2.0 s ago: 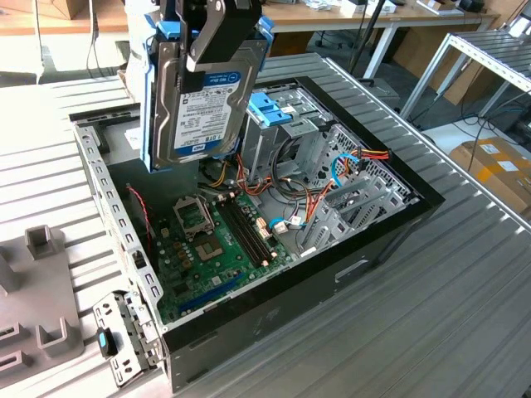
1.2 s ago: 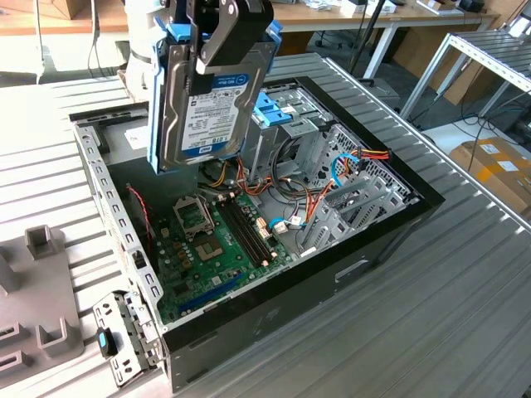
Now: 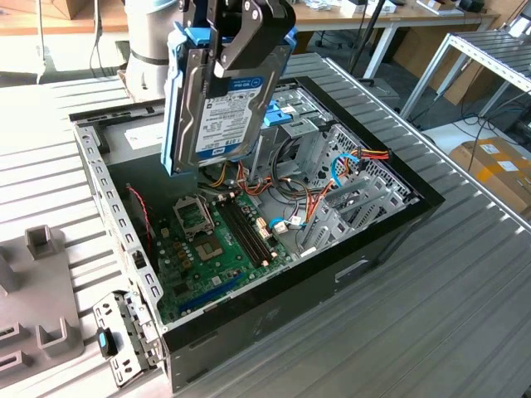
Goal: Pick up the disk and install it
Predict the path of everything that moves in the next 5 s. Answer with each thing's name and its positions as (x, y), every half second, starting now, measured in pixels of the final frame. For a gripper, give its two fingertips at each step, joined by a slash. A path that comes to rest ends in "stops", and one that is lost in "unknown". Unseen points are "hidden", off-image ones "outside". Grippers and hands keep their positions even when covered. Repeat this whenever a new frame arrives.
hard disk in blue caddy: (224, 99) (229, 100) (234, 101) (239, 102) (244, 103) (249, 105) (254, 106) (259, 108) (262, 109) (266, 110) (270, 111)
gripper: (204, 79)/(218, 98) (210, 80)/(224, 99) (216, 81)/(229, 100) (220, 82)/(234, 101) (225, 83)/(239, 102) (232, 84)/(247, 103) (237, 85)/(252, 104) (242, 86)/(257, 104) (246, 86)/(260, 105) (250, 87)/(265, 106) (255, 88)/(270, 106)

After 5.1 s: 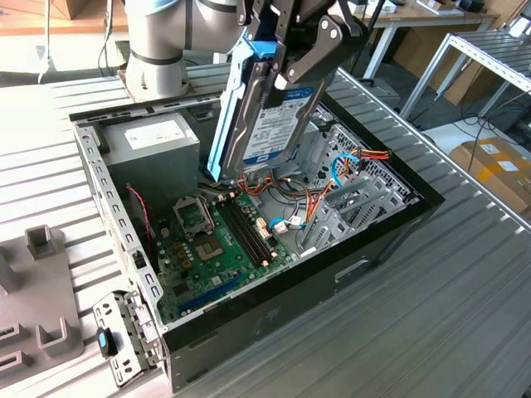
hard disk in blue caddy: (270, 111) (276, 112) (280, 113) (284, 114) (287, 115) (291, 116) (295, 116) (298, 117) (302, 118) (307, 119) (311, 121)
gripper: (256, 88)/(271, 106) (261, 89)/(276, 107) (267, 90)/(283, 109) (271, 90)/(286, 109) (276, 91)/(291, 110) (280, 92)/(295, 111) (285, 93)/(301, 112) (289, 94)/(305, 113) (294, 95)/(310, 113) (298, 95)/(314, 114) (303, 96)/(319, 114)

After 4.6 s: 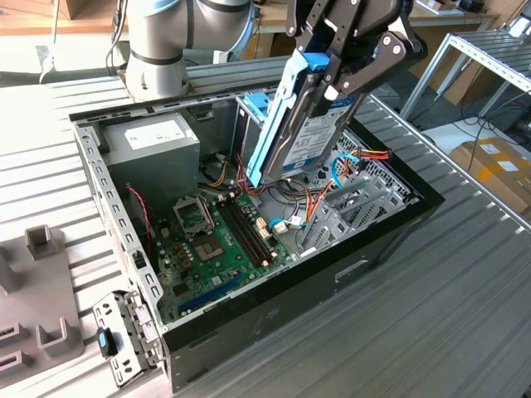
hard disk in blue caddy: (308, 119) (312, 121) (317, 124) (322, 127) (326, 130) (331, 133) (336, 136) (340, 139) (345, 142) (350, 144) (355, 147)
gripper: (299, 95)/(315, 114) (304, 96)/(320, 115) (310, 98)/(326, 117) (317, 102)/(334, 121) (323, 105)/(340, 124) (329, 108)/(346, 127) (334, 110)/(351, 130) (338, 112)/(356, 132) (345, 116)/(362, 135) (350, 118)/(368, 138) (355, 120)/(373, 140)

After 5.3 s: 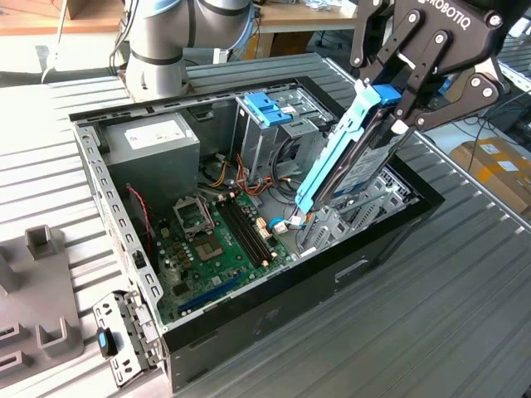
hard disk in blue caddy: (358, 148) (371, 156) (384, 163) (390, 166) (397, 169) (403, 171) (407, 174) (412, 175) (418, 175) (424, 171) (428, 165)
gripper: (357, 122)/(376, 141) (361, 123)/(380, 143) (389, 135)/(408, 156) (394, 137)/(413, 158) (399, 140)/(419, 160) (406, 142)/(426, 163) (411, 144)/(431, 165) (417, 146)/(438, 166) (423, 144)/(443, 164) (429, 140)/(449, 160) (433, 136)/(453, 155)

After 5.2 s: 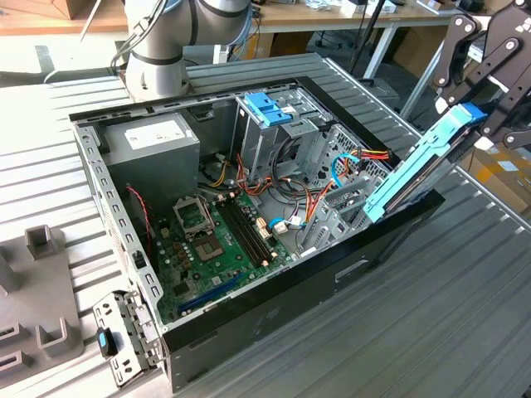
hard disk in blue caddy: (429, 163) (430, 158) (431, 153) (433, 149) (435, 145) (436, 141) (438, 137) (441, 133) (444, 129) (447, 126) (449, 122)
gripper: (434, 133)/(453, 152) (434, 129)/(454, 147) (436, 125)/(455, 143) (437, 120)/(456, 138) (439, 117)/(457, 134) (442, 114)/(460, 130) (441, 108)/(459, 125) (446, 105)/(463, 121) (447, 101)/(464, 117) (449, 98)/(466, 114) (454, 95)/(471, 110)

